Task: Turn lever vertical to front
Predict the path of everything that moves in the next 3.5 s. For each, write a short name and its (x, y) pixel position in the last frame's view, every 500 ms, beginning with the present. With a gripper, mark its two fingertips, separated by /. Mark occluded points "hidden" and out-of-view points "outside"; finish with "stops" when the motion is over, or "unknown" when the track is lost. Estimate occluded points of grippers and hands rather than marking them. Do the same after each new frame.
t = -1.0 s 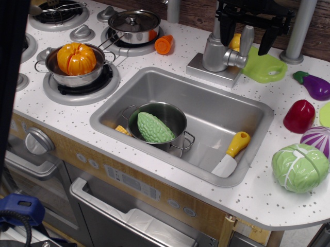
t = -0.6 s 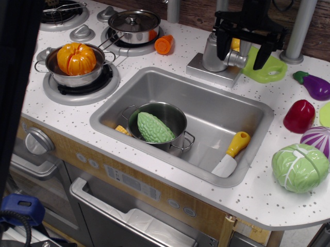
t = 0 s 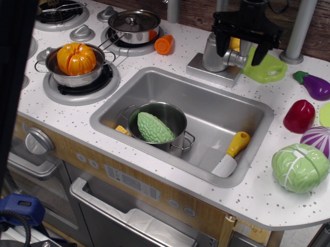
black robot gripper: (221, 56)/(254, 65) (220, 49)/(254, 57) (226, 40)/(258, 49) (236, 34)/(255, 39) (239, 35)/(252, 38) (238, 40)/(252, 43) (237, 43)/(251, 45) (236, 45)/(250, 47)

